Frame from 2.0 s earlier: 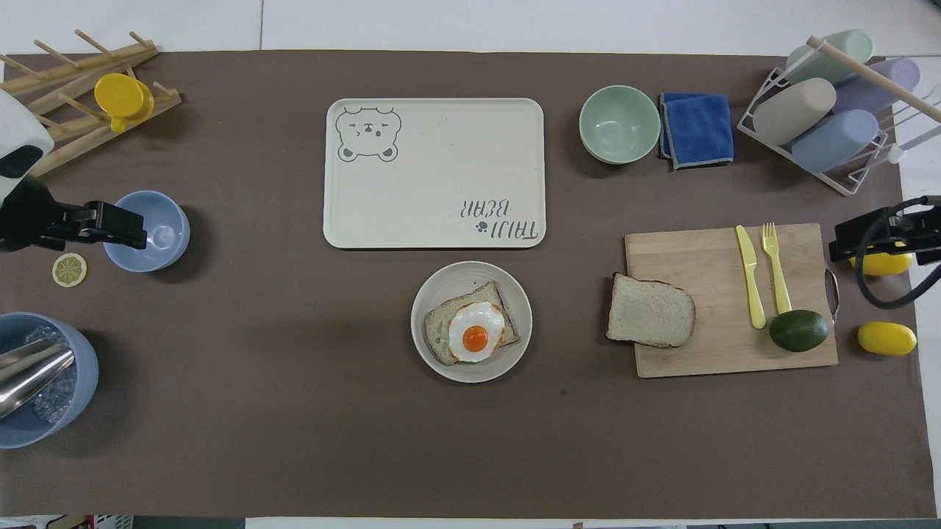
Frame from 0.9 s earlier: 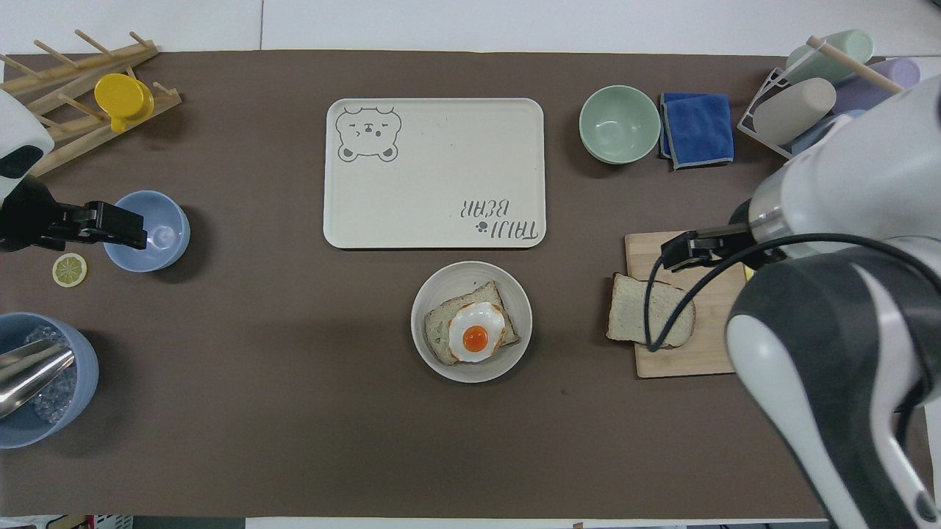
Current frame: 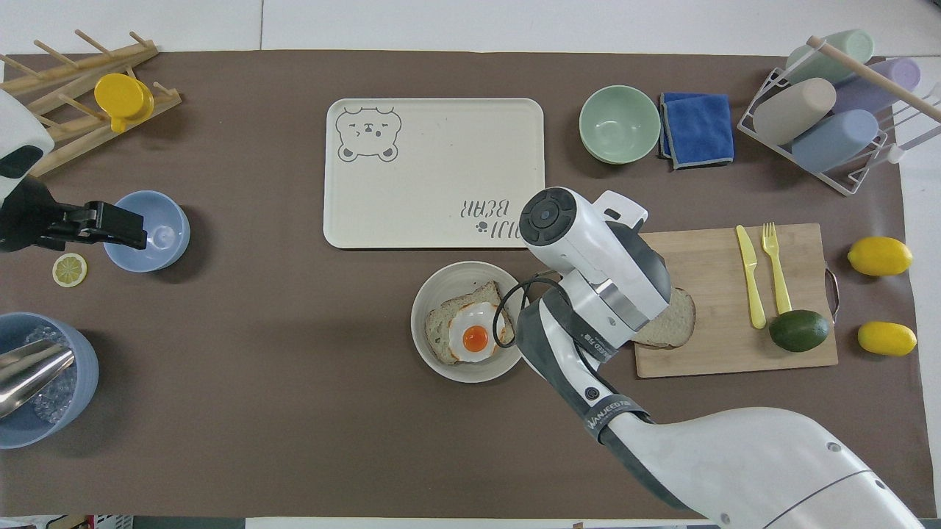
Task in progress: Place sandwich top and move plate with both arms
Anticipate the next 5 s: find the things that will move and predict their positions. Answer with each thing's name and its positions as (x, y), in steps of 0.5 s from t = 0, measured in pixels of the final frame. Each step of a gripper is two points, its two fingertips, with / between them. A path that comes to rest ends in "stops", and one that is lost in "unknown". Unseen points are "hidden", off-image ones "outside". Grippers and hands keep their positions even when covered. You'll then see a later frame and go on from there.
plain bread slice: (650, 312) (650, 312) (656, 313) (659, 313) hidden (482, 319) stops
robot's left gripper: (135, 237)/(58, 239) (135, 237)/(58, 239) (135, 237)/(58, 239) (135, 237)/(58, 239) (135, 237)/(58, 239) (136, 237)/(58, 239) (142, 239)/(65, 241) (227, 260)/(157, 259) (392, 288)/(336, 292) (429, 306)/(380, 312) (425, 307)/(391, 311)
robot's right gripper: (647, 275)/(595, 285) (652, 286)/(602, 298) (642, 295)/(616, 302) (621, 296)/(615, 298) (488, 303)/(483, 305) (465, 311)/(457, 314) (471, 302)/(420, 316) (629, 244)/(559, 244) (771, 244)/(693, 244) (840, 262)/(761, 266) (855, 265)/(776, 269)

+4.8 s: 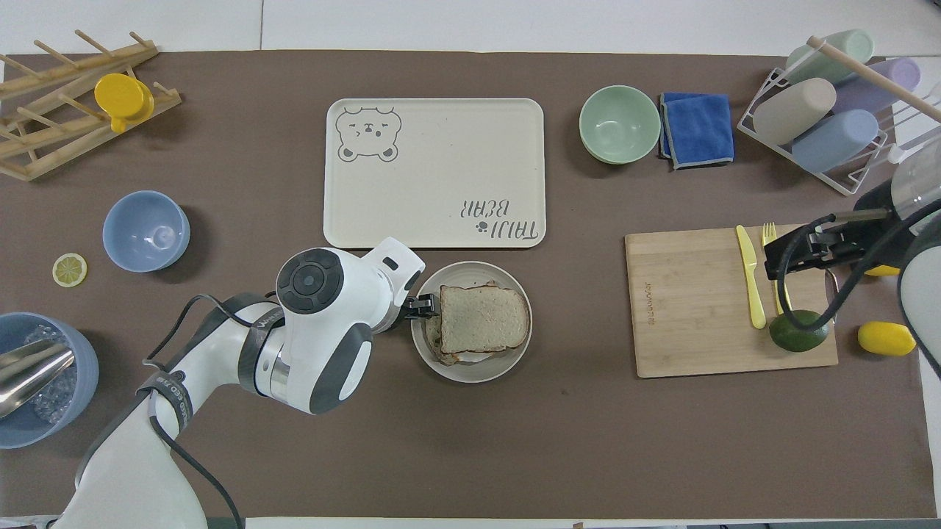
plain bread slice: (482, 319) (484, 317) (478, 296) (456, 226) (442, 168) (431, 159) stops
round white plate: (470, 322) (472, 320) (465, 301) (441, 236) (429, 180) (419, 170) stops
bread slice with fried egg: (470, 325) (472, 324) (465, 306) (441, 243) (429, 187) (419, 176) stops
robot's left gripper: (426, 307)/(384, 312) (424, 314)/(410, 315) (416, 308)/(412, 308) (369, 228)/(367, 228) (363, 172)/(361, 172) (360, 164)/(358, 164) (363, 166)/(355, 167) (330, 148)/(284, 157) (205, 161)/(140, 170) (132, 218)/(52, 224) (137, 229)/(58, 234)
robot's right gripper: (851, 264)/(773, 269) (875, 264)/(796, 267) stops

